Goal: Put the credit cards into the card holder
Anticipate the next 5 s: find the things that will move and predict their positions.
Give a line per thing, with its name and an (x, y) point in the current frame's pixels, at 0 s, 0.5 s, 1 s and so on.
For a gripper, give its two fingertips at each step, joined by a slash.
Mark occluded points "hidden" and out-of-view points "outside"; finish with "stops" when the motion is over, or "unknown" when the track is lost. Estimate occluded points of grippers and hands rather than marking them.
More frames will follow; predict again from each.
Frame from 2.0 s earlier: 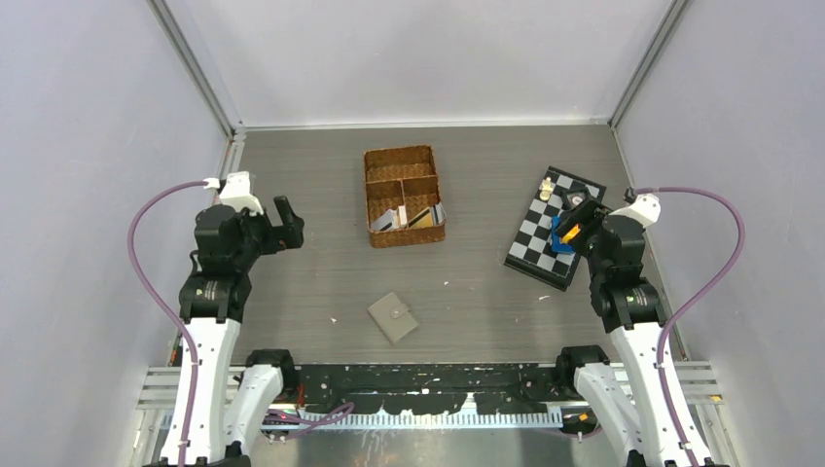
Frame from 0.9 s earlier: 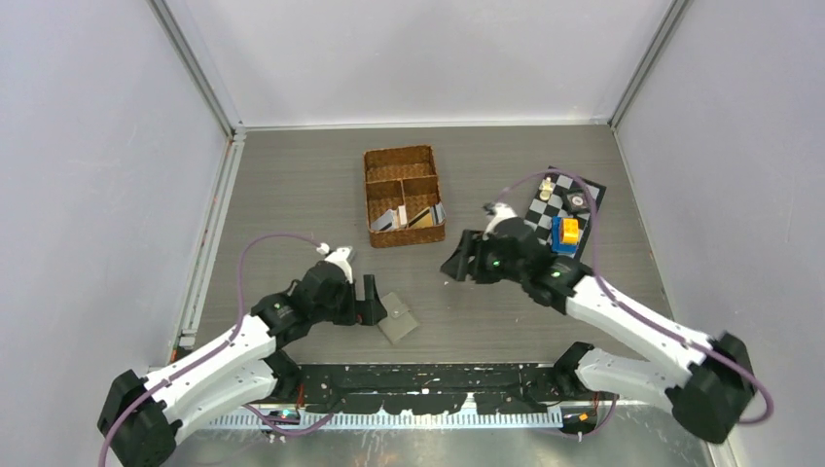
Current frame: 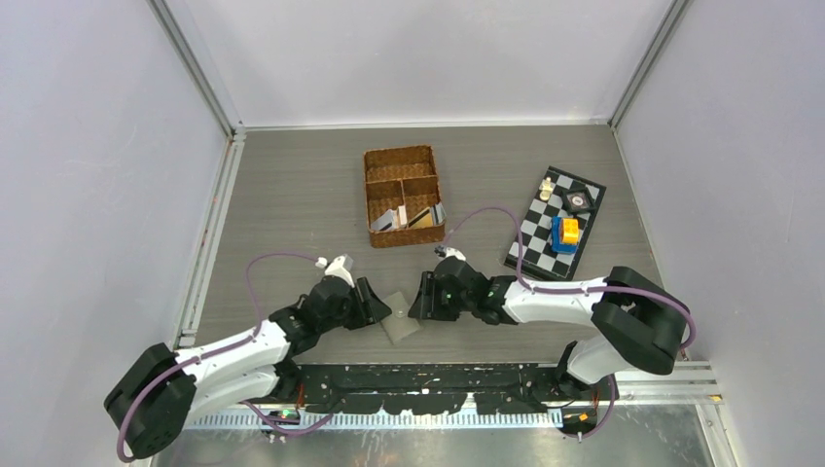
grey card holder with blue sleeves: (396, 316) (398, 316) (398, 316) (397, 316) (395, 317) (409, 295) (417, 251) (413, 249) (414, 250) (398, 247) (404, 260)
robot's left gripper: (375, 313)/(389, 309) (377, 312)/(386, 310) (373, 314)/(379, 313) (373, 315)/(378, 313) (374, 314)/(380, 312) (366, 282)/(389, 282) (391, 269)/(409, 278) (404, 260)/(413, 270) (409, 259)/(412, 261) (392, 258)/(393, 258) (396, 274)/(397, 274)
robot's right gripper: (410, 314)/(424, 315) (415, 319)/(426, 321) (414, 319)/(423, 321) (409, 319)/(417, 322) (409, 324)/(409, 324) (416, 299)/(416, 299) (428, 261)/(428, 261) (424, 263)/(424, 263) (426, 264)/(426, 264) (448, 256)/(463, 250) (419, 288)/(433, 280)

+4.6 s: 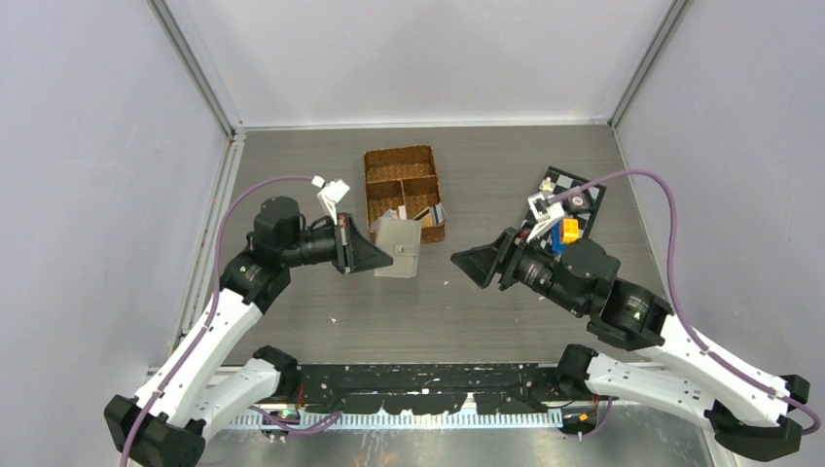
grey card holder with blue sleeves: (397, 246) (406, 263) (413, 279) (414, 287) (414, 291) (414, 293) (413, 297) stops
robot's left gripper: (391, 259)/(392, 259) (398, 276)/(398, 277) (405, 285)/(406, 285) (409, 294)/(409, 295) (409, 298)/(409, 298) stops
robot's right gripper: (450, 255)/(466, 250) (417, 295)/(429, 286) (427, 277)/(435, 270) (425, 286)/(431, 279) (426, 294)/(431, 288) (426, 299)/(429, 293) (423, 307)/(426, 301) (423, 305)/(425, 302) (422, 305)/(422, 305) (419, 308)/(419, 308) (417, 313)/(417, 313)

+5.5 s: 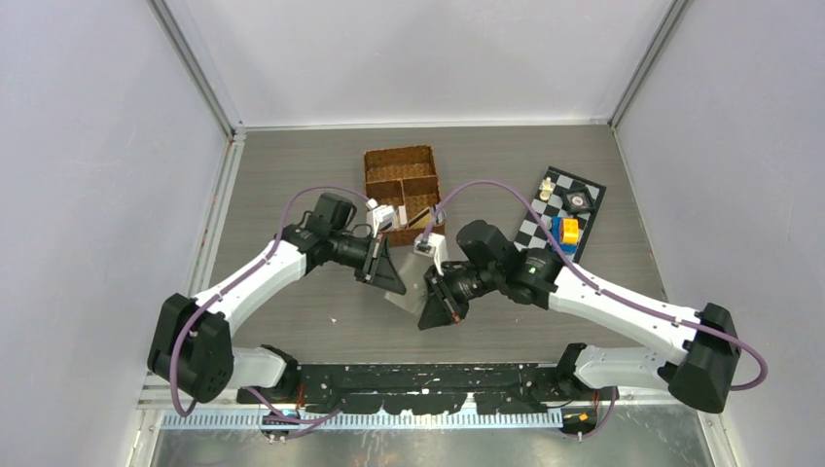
robot's left gripper: (404, 290)/(405, 290) (401, 308)/(403, 308) (399, 301)/(401, 301) (398, 301)/(400, 301) (393, 302)/(400, 301) (373, 300)/(400, 299) (383, 298)/(410, 299) (385, 290)/(410, 294) (386, 292)/(411, 297) (391, 292)/(416, 302) (381, 281)/(404, 288)
robot's right gripper: (420, 325)/(420, 324) (427, 285)/(451, 284) (418, 288)/(438, 292) (412, 288)/(425, 291) (421, 291)/(421, 291) (426, 284)/(426, 284) (427, 284)/(427, 284) (426, 285)/(427, 285) (427, 287)/(427, 287) (430, 288)/(430, 288) (442, 293)/(442, 293)

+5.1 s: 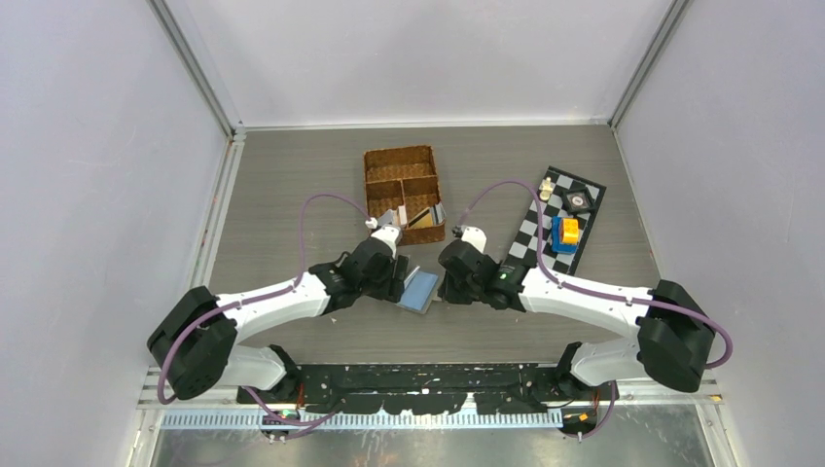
robot's left gripper: (380, 281)/(403, 288) (374, 281)/(393, 287) (380, 279)/(401, 287) (383, 275)/(405, 284) (387, 269)/(399, 275) (389, 267)/(397, 271) (391, 275)/(392, 275) (386, 292)/(387, 292) stops
robot's right gripper: (442, 294)/(442, 294) (449, 303)/(449, 303) (450, 307)/(450, 307) (450, 307)/(450, 307) (450, 307)/(450, 307) (450, 307)/(450, 307) (454, 301)/(454, 301) (459, 289)/(461, 289) (438, 280)/(450, 281) (425, 294)/(431, 295) (426, 299)/(432, 300)

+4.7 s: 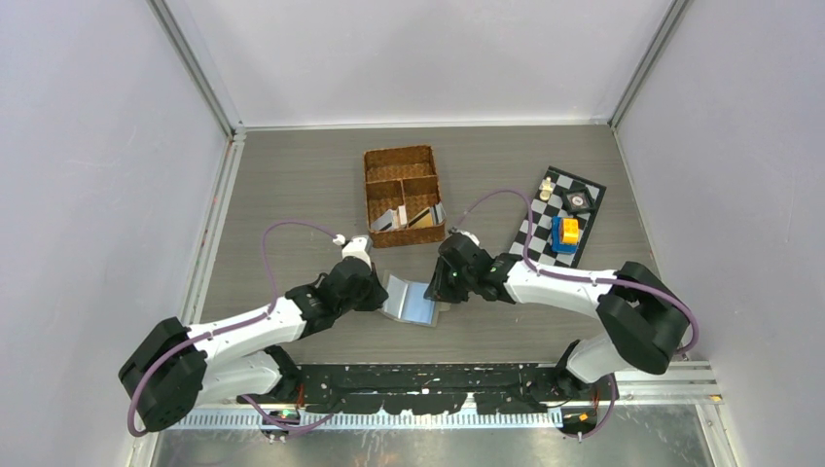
robot's left gripper: (385, 293)/(386, 293) (384, 294)/(385, 294) (384, 295)/(385, 295) (381, 299)/(382, 299) (383, 300)/(384, 299) (382, 300)/(386, 300) (358, 305)/(379, 305) (363, 296)/(389, 295) (363, 308)/(383, 306) (370, 309)/(379, 307) (372, 310)/(379, 308)
robot's right gripper: (426, 296)/(432, 297) (428, 298)/(434, 300) (424, 296)/(431, 298) (415, 298)/(423, 299) (403, 294)/(411, 296) (392, 291)/(402, 293) (391, 289)/(403, 292) (390, 286)/(404, 288) (384, 292)/(397, 293) (385, 292)/(398, 293) (410, 247)/(437, 247)

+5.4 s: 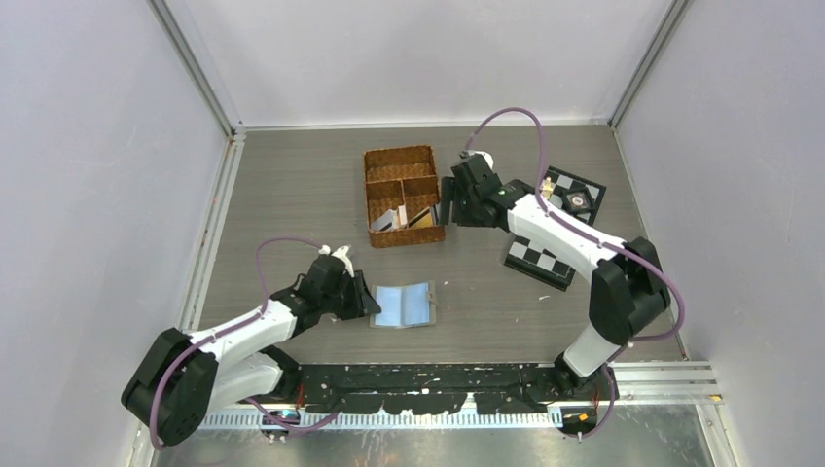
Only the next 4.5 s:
dark credit card: (419, 217) (419, 217) (420, 217) (423, 217) (428, 215) (428, 214) (427, 217) (429, 216) (432, 212) (436, 208)
robot's right gripper: (442, 219)/(469, 220) (433, 217)/(460, 217) (423, 220)/(449, 219) (431, 215)/(456, 215) (436, 214)/(461, 214) (440, 210)/(463, 210) (434, 214)/(459, 213) (437, 215)/(461, 215) (444, 211)/(468, 211) (447, 209)/(468, 209)

